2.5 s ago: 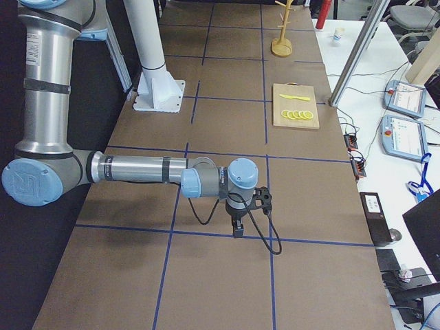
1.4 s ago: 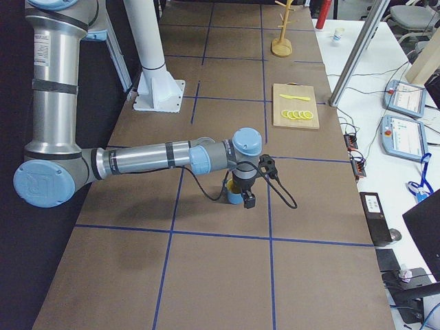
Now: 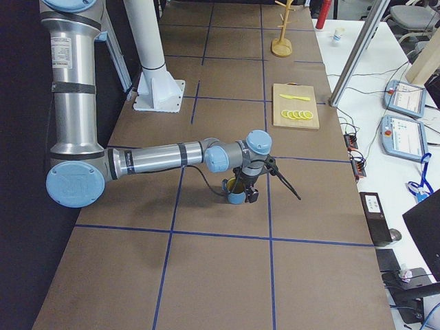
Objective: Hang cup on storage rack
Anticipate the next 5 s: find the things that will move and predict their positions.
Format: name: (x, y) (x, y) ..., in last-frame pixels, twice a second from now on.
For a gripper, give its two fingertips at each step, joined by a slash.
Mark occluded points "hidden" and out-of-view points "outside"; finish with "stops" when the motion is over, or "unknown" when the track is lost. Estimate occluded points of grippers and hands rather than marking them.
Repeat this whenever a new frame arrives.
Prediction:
blue cup with yellow interior: (235, 191) (235, 191) (235, 191) (235, 191) (235, 191) (239, 179) (243, 168) (245, 150) (243, 127) (242, 103) (239, 94)
robot's right gripper: (237, 183)/(247, 201) (236, 186)/(246, 203) (241, 189)/(250, 207) (238, 193)/(247, 210) (239, 196)/(243, 205) (241, 197)/(242, 198) (246, 182)/(246, 182) (254, 150)/(254, 151) (253, 120)/(253, 121) (243, 102)/(243, 102) (237, 95)/(236, 95)

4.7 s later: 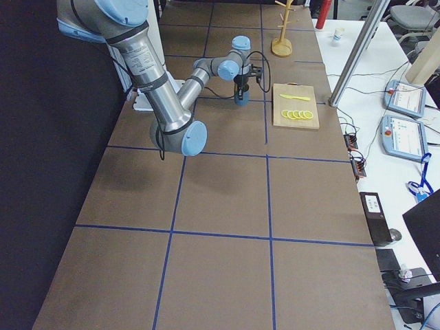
robot's left gripper: outside/(237, 1) outside/(237, 1) outside/(237, 1) outside/(237, 1) outside/(237, 1) outside/(236, 0) outside outside outside outside/(246, 3) (255, 21)/(243, 24)
robot's right gripper: (241, 99)/(241, 99) (235, 95)/(235, 95) (232, 95)/(232, 96) (238, 84)/(236, 94) (255, 86)/(255, 99) (268, 114)/(271, 128) (268, 152)/(275, 168) (249, 191)/(257, 213) (221, 216)/(224, 241) (222, 211)/(225, 236) (223, 210)/(225, 235)

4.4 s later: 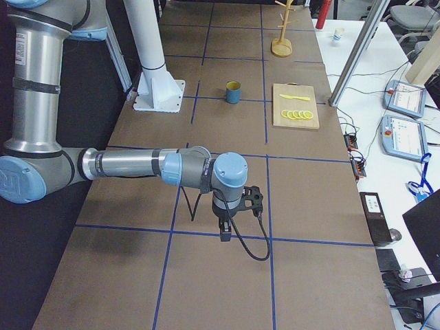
blue cup with yellow interior: (233, 92) (233, 92) (233, 92) (233, 92) (233, 93) (232, 94) (232, 94) (239, 87) (253, 73) (266, 58) (281, 39)
robot's left gripper: outside/(247, 0) (255, 16)/(244, 19) (253, 39)/(241, 43) (239, 67)/(226, 70) (233, 81)/(220, 85) (233, 85)/(220, 89) (230, 89)/(224, 90) (230, 87)/(227, 88) (238, 75)/(236, 75) (259, 54)/(260, 52) (284, 26)/(286, 23)

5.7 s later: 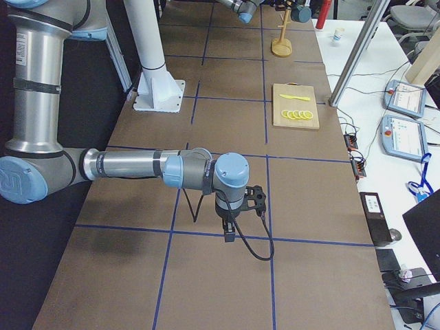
blue cup with yellow interior: (300, 13) (302, 9) (298, 10) (295, 12) (294, 13) stops
robot's left gripper: (295, 10)/(297, 6) (297, 5)/(299, 2) (292, 6)/(294, 3) (290, 9)/(292, 6) (289, 11)/(291, 8) (288, 11)/(289, 8) (285, 12)/(290, 4) (272, 9)/outside (262, 3)/outside (261, 8)/outside (266, 8)/(262, 9)

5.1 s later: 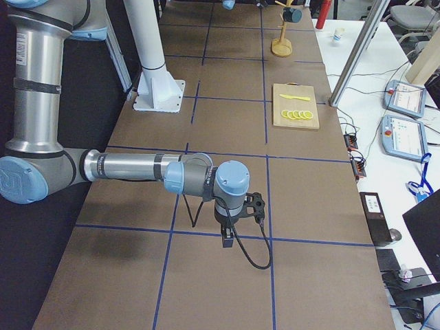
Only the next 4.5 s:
robot's left gripper: (267, 7)/(262, 9) outside/(266, 5) outside outside outside outside stops

